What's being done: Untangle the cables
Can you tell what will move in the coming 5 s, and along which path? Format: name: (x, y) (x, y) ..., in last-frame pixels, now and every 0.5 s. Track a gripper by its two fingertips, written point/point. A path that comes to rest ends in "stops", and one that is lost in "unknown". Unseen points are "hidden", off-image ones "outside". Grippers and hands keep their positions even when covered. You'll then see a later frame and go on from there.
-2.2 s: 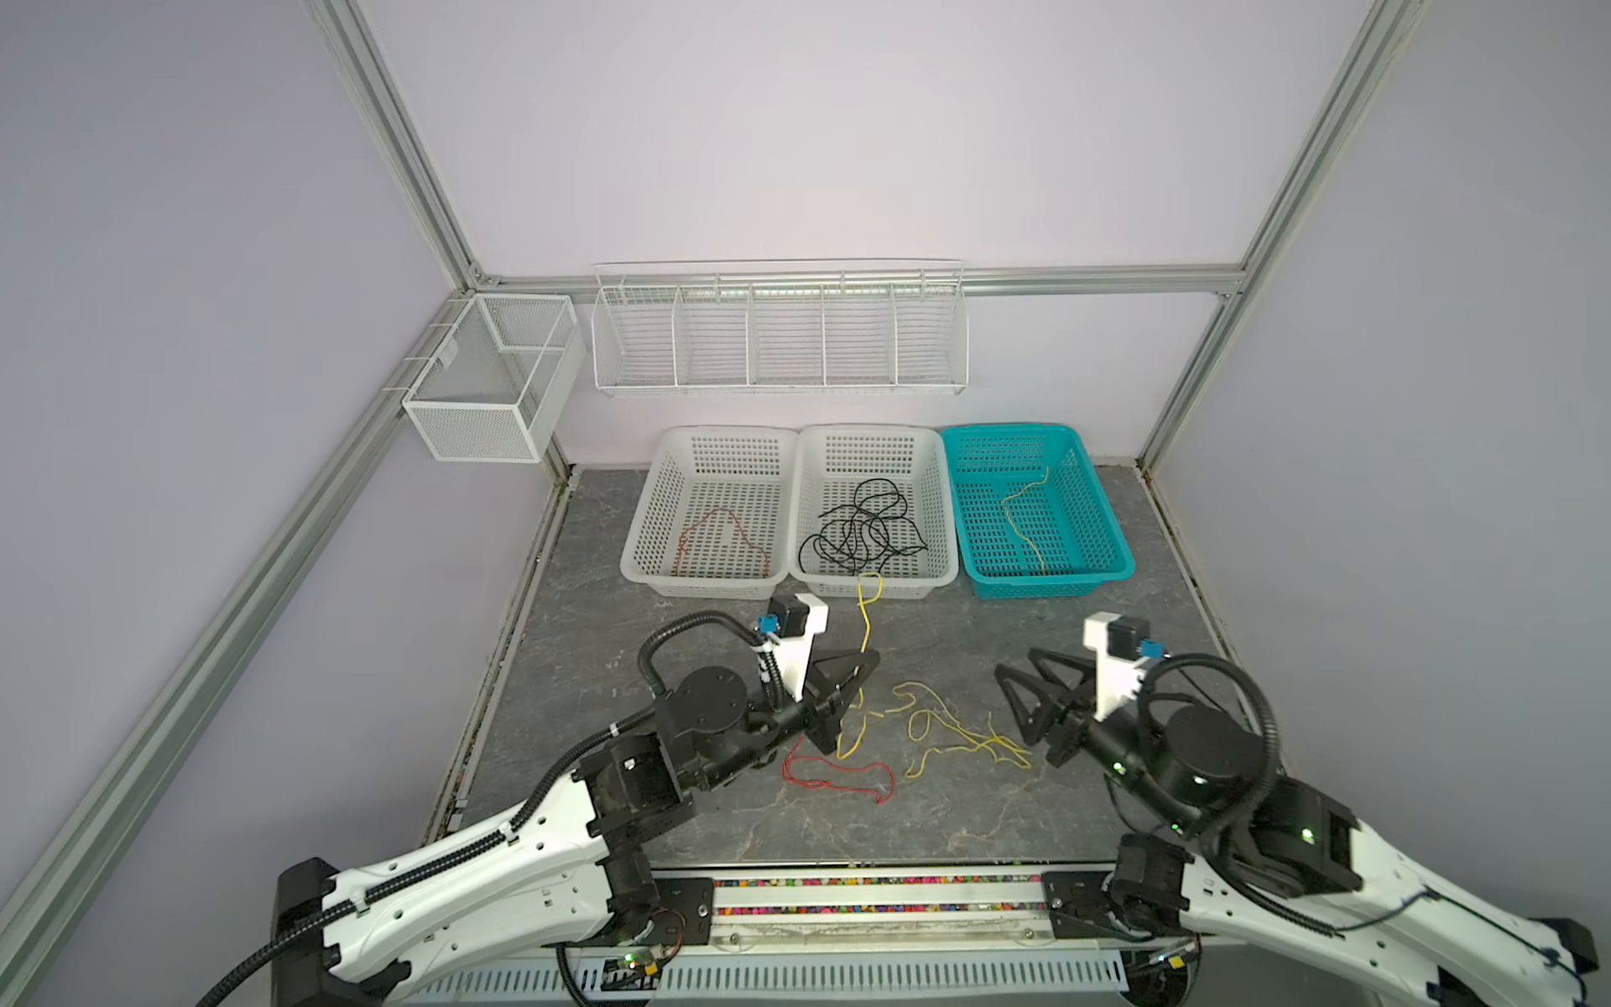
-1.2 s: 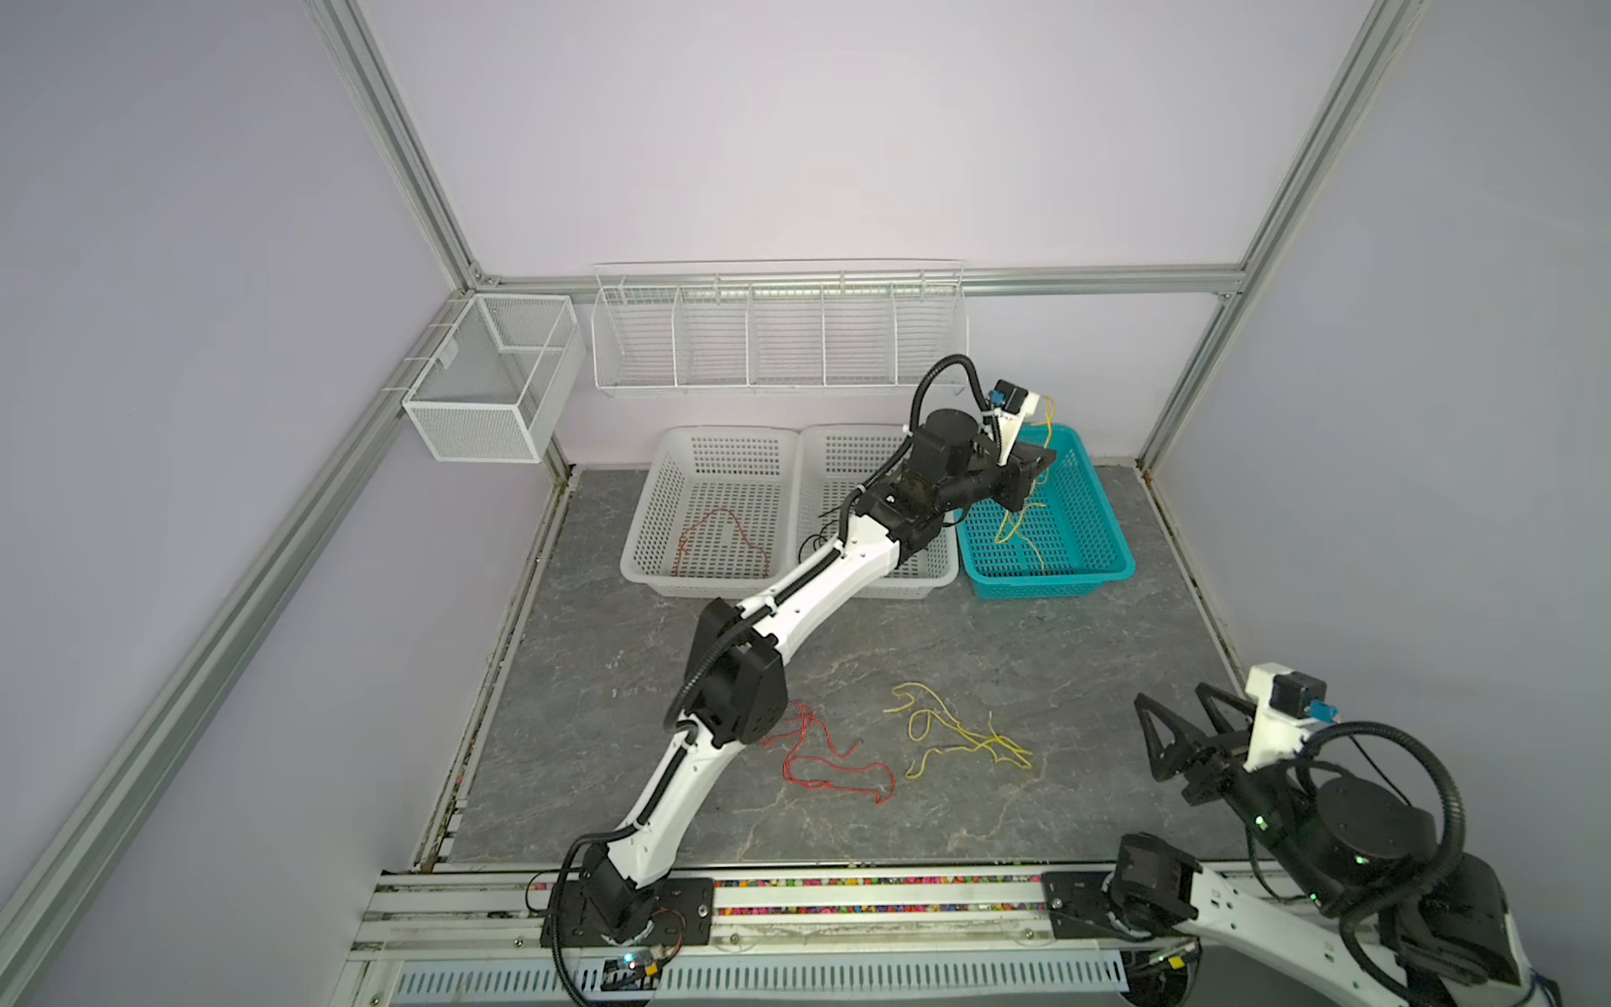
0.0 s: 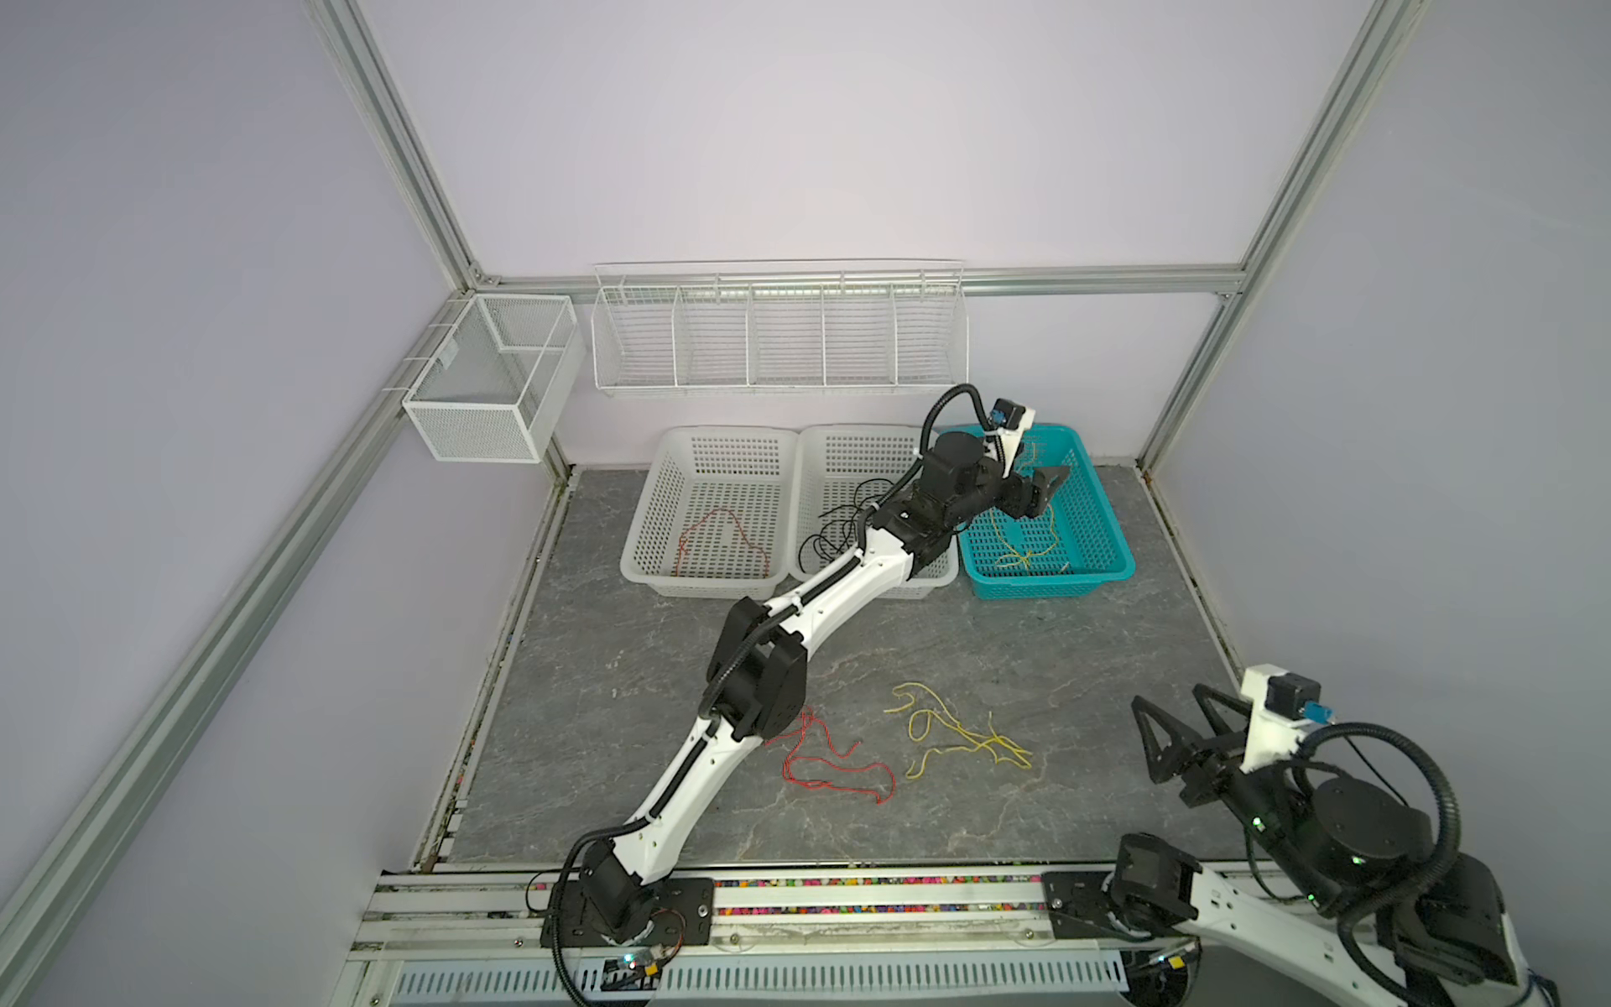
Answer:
red cable: (838, 770) (838, 770) (838, 770) (836, 769) (829, 764) (818, 751) (828, 718) (838, 685) (829, 674) (822, 679) (813, 669)
red cable: (801, 733) (801, 733) (801, 733) (799, 733) (791, 729) (783, 719) (784, 709) (790, 701) (797, 696) (809, 696) (831, 670)
left gripper: (1047, 468)/(1072, 468) (982, 458)/(1014, 453) (807, 576)/(846, 572) (696, 636)/(737, 631) (683, 640)/(721, 635) (686, 643)/(723, 638) (693, 644)/(731, 639) (727, 654)/(777, 685) (794, 669)/(836, 716) (830, 685)/(845, 708) (826, 667)/(829, 675)
right gripper: (1133, 700)/(1193, 687) (1060, 702)/(1108, 702) (935, 734)/(971, 730) (814, 753)/(840, 741) (773, 745)/(789, 736) (790, 737)/(797, 730) (814, 697)/(822, 692) (831, 660)/(839, 655) (821, 655)/(827, 649) (809, 667)/(817, 659) (848, 661)/(879, 632)

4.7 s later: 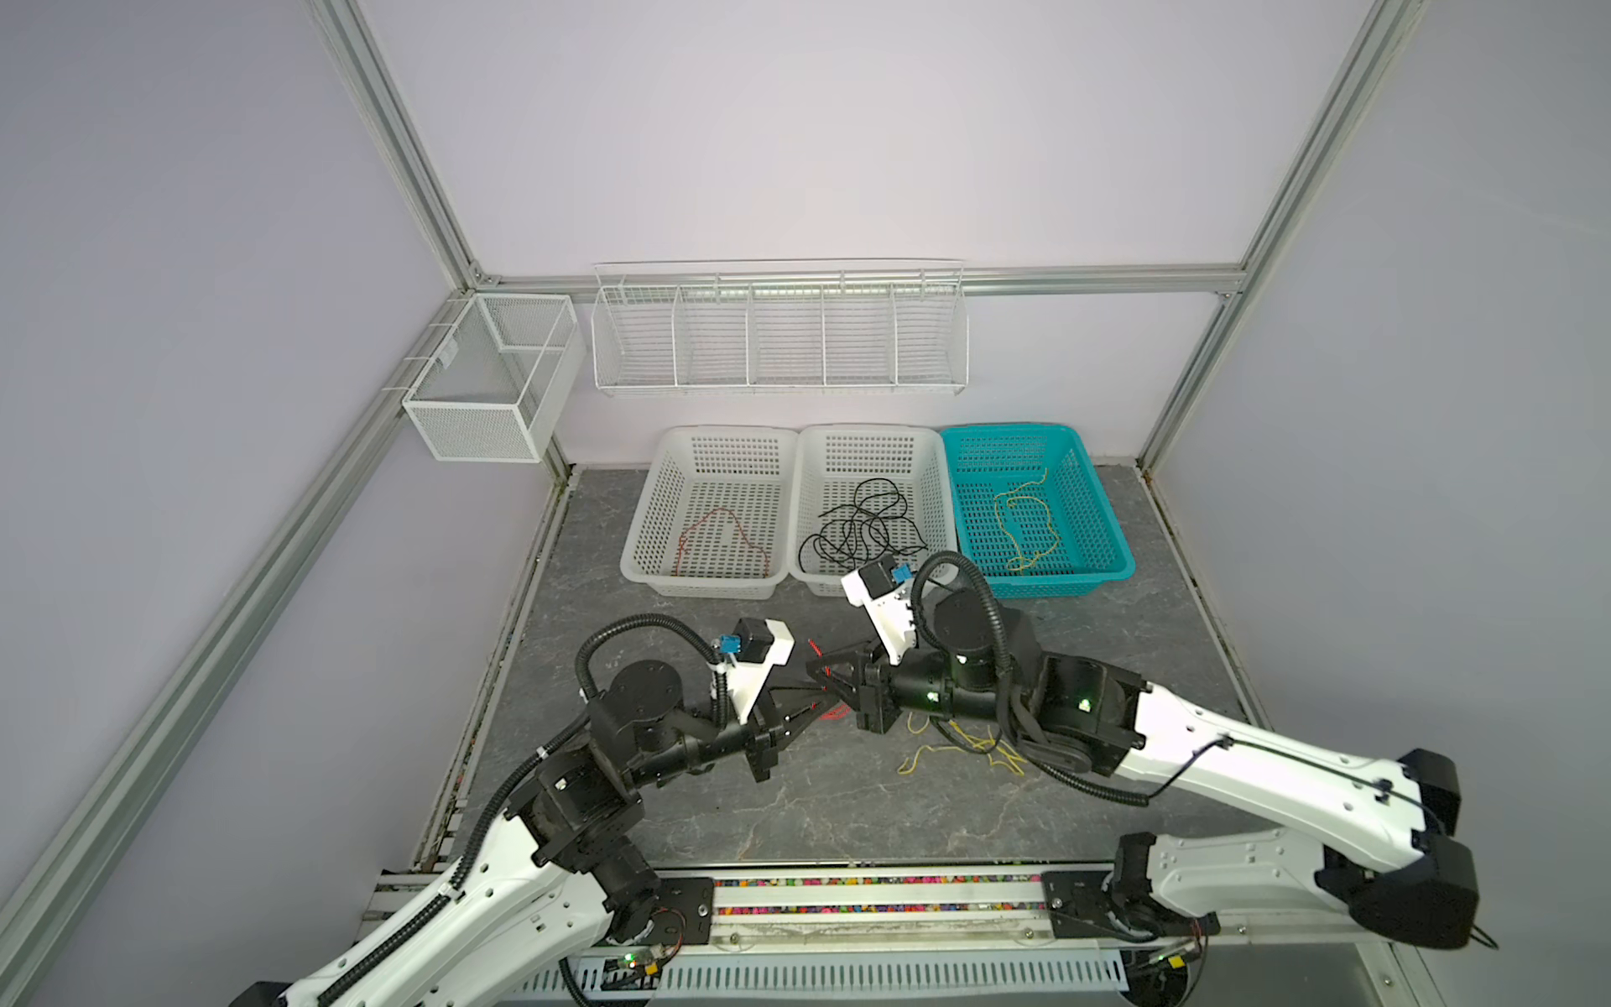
red cable: (821, 682) (808, 660) (747, 541) (721, 510) (727, 536) stops
red cable: (815, 697) (841, 652) (805, 688) (790, 702) (790, 702) (790, 702) (790, 702) (790, 702) (791, 701) stops
left gripper: (833, 692)/(838, 702) (821, 650)/(823, 657) (758, 540)/(762, 546) (736, 497)/(742, 502) (736, 497)/(750, 503) (733, 534)/(753, 543) (748, 619)/(766, 631) (763, 680)/(778, 692) stops
right gripper: (805, 670)/(815, 662) (876, 655)/(921, 612) (1029, 685)/(1081, 653) (1075, 705)/(1132, 676) (1051, 714)/(1108, 683) stops

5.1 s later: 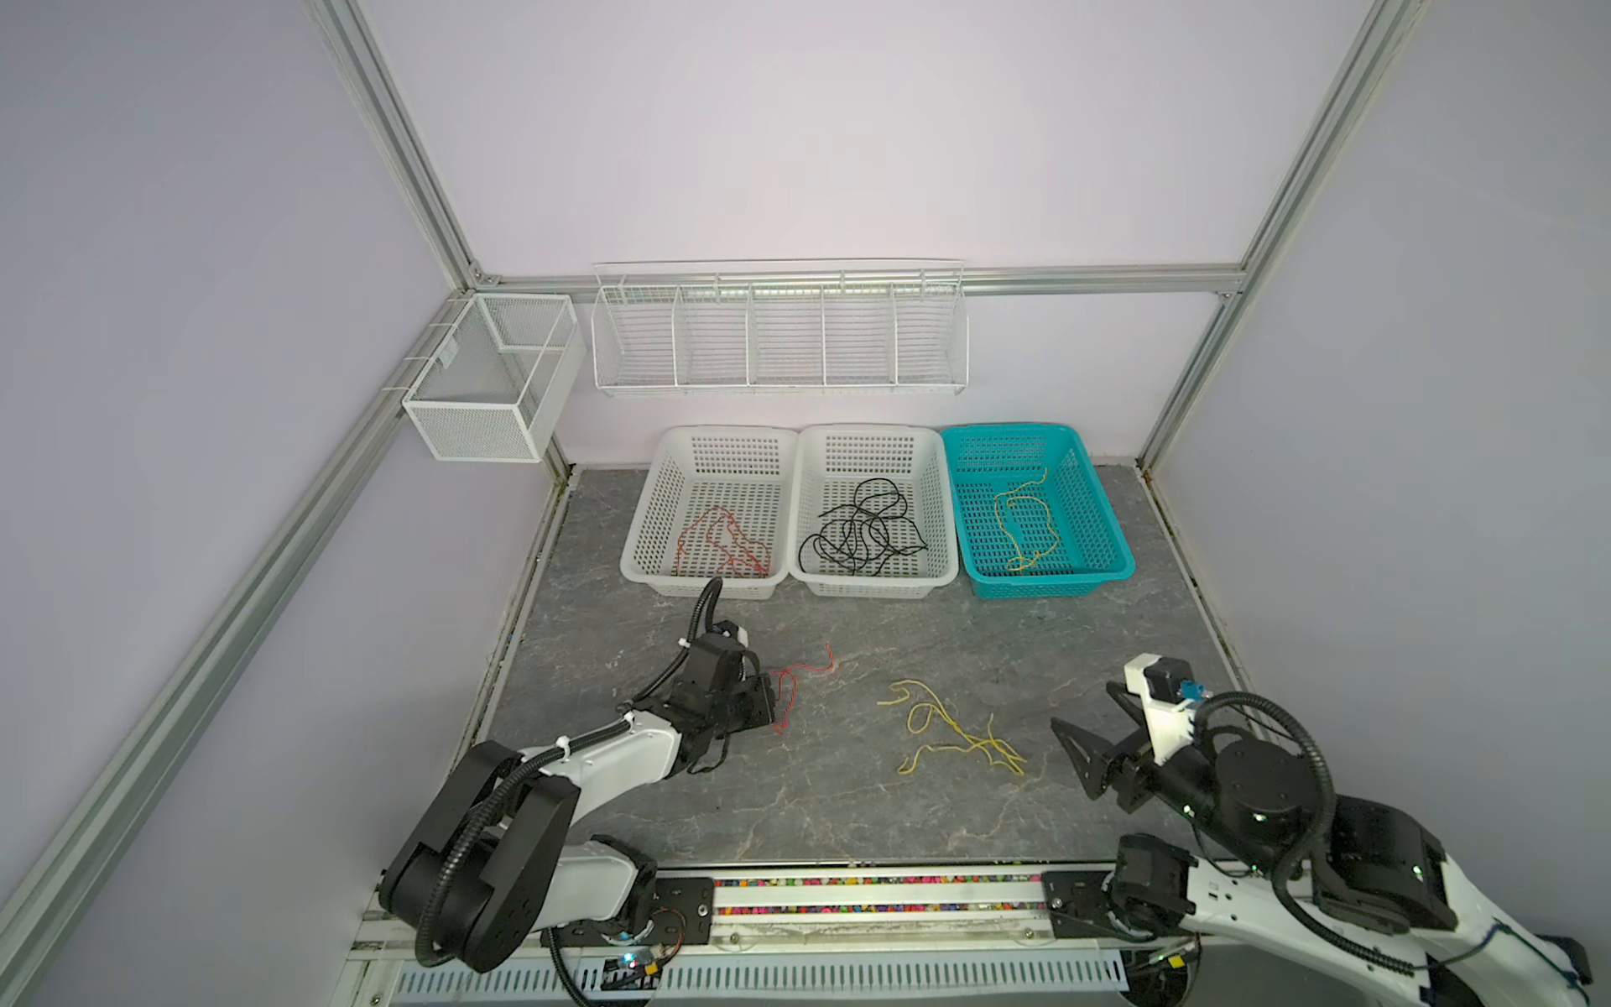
red cable: (796, 687) (790, 672) (758, 584) (763, 658) (768, 717) (768, 717) (768, 717) (768, 717) (763, 717) (757, 701) (755, 679)
left gripper: (768, 685)/(773, 692) (765, 670)/(770, 677) (735, 574)/(743, 582) (736, 601)/(748, 611) (748, 639)/(765, 652) (758, 675)/(773, 692) (765, 677)/(780, 695) (763, 686)/(773, 698) (763, 692)/(768, 700) (763, 676)/(768, 684) (763, 649)/(768, 656)

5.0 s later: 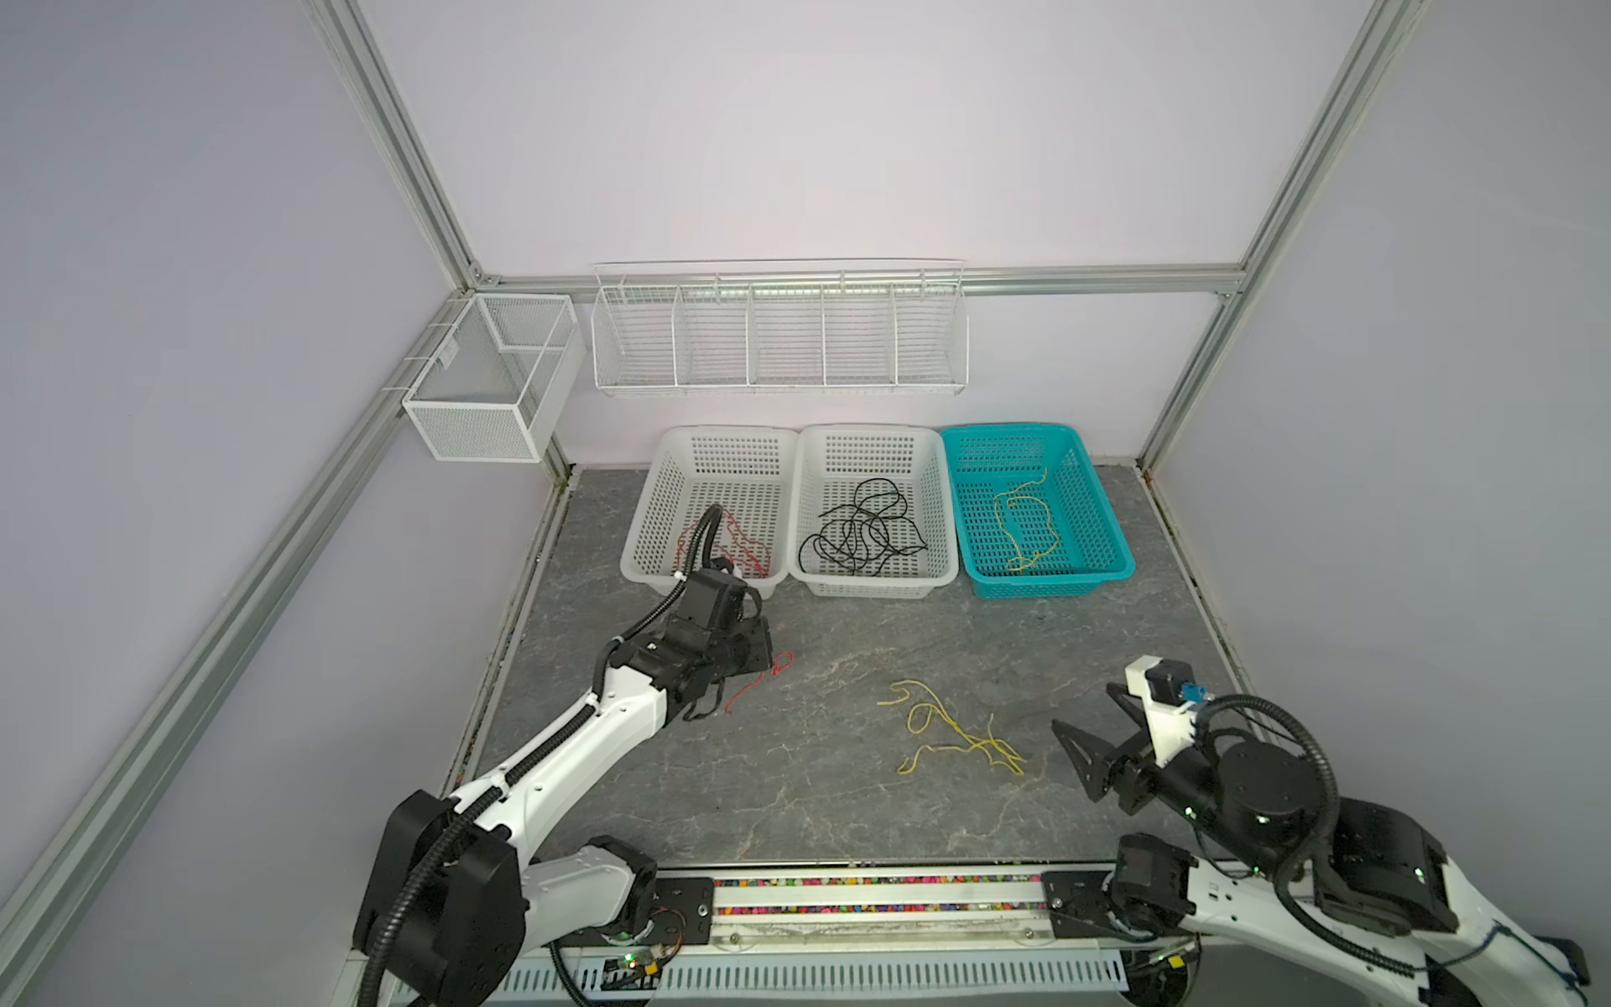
long yellow cable: (954, 733) (954, 733) (954, 733) (954, 733) (954, 733) (954, 733) (954, 733) (944, 714) (934, 689) (955, 686) (962, 696)
red cable: (755, 677) (747, 575) (744, 551) stops
left gripper: (763, 647)/(768, 655) (751, 551)/(757, 557) (747, 510)/(754, 513) (736, 495)/(753, 494) (737, 496)/(760, 499) (776, 551)/(795, 563) (809, 623)/(827, 637) (830, 655)/(848, 671) (853, 668)/(871, 686) (924, 695)/(943, 710) (964, 696)/(971, 710)
right gripper: (1052, 720)/(1108, 685) (1052, 720)/(1108, 685) (1052, 720)/(1108, 685) (1048, 720)/(1105, 685) (1040, 719)/(1095, 687) (1011, 718)/(1055, 698) (980, 720)/(1010, 711) (965, 722)/(982, 717) (960, 723)/(968, 718) (969, 707)/(976, 702) (964, 708)/(973, 703)

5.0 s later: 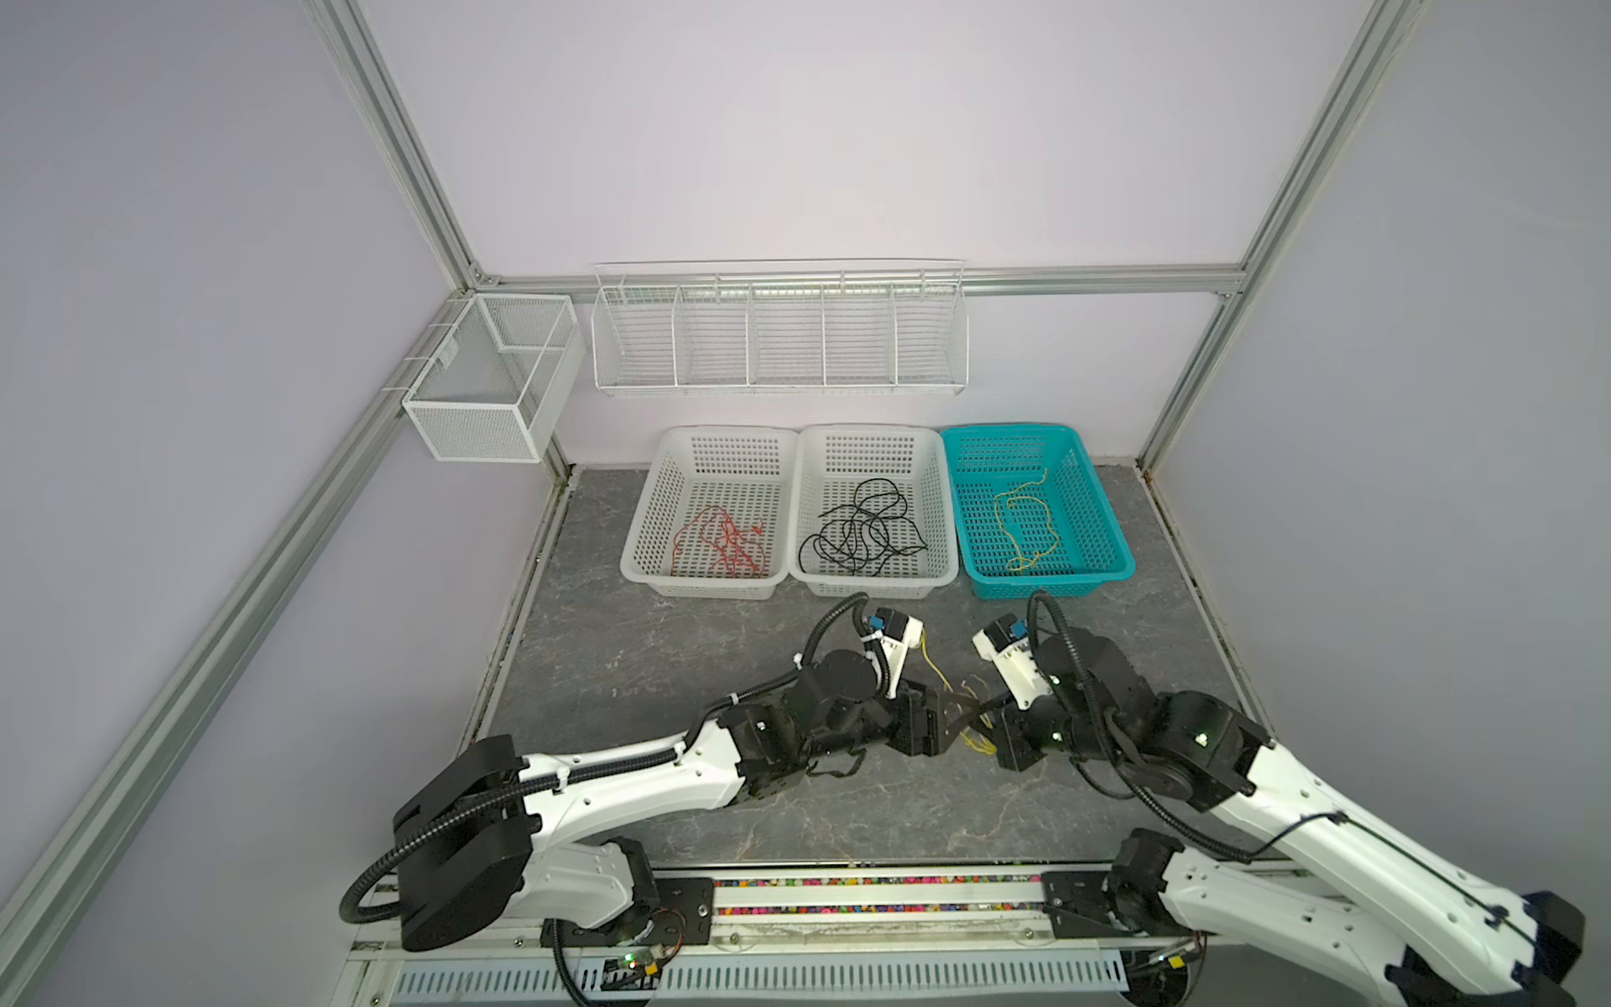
long yellow cable: (962, 697) (967, 680) (963, 646) (964, 635) (1000, 638) (1042, 629) (1031, 618) (998, 617) (1014, 579) (1012, 555) (1013, 532)
left gripper: (964, 697)/(972, 712) (964, 675)/(967, 682) (955, 642)/(958, 650) (948, 625)/(951, 633) (893, 562)/(897, 569) (889, 523)/(893, 530) (912, 527)/(917, 534) (926, 555)/(931, 563) (929, 551)/(932, 559) (937, 529)/(940, 537) (963, 489)/(968, 496)
right gripper: (964, 707)/(972, 702) (967, 720)/(987, 705) (954, 731)/(987, 703) (951, 708)/(973, 698) (1063, 717)/(1075, 708) (1176, 703)/(1183, 696) (1128, 658)/(1134, 651) (1029, 599)/(1034, 591) (1064, 520)/(1069, 513) (1060, 490)/(1066, 481) (1064, 480)/(1072, 466)

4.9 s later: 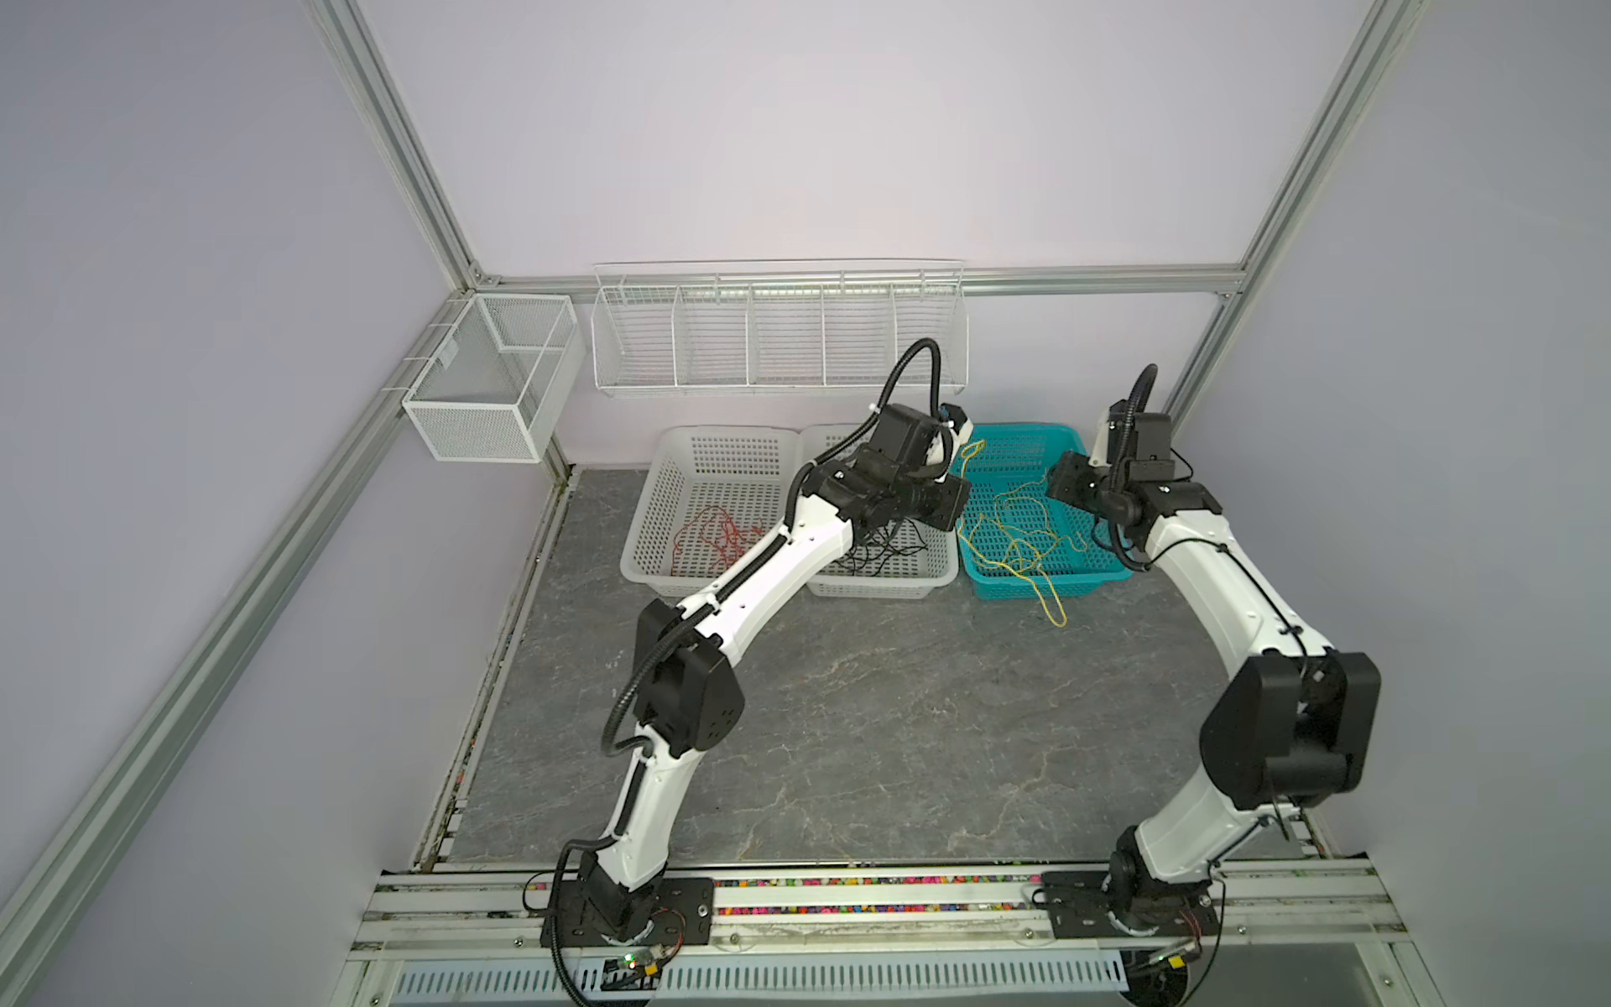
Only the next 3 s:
left gripper: (962, 493)/(967, 501) (969, 471)/(974, 478) (989, 493)/(997, 498) (968, 461)/(986, 463) (846, 528)/(868, 528) (681, 610)/(708, 612) (644, 606)/(670, 607)
right gripper: (1047, 478)/(1055, 468) (1130, 488)/(1140, 458) (1163, 521)/(1203, 539) (1120, 564)/(1151, 571) (1088, 600)/(1114, 605) (1059, 617)/(1086, 618) (1052, 615)/(1080, 615)

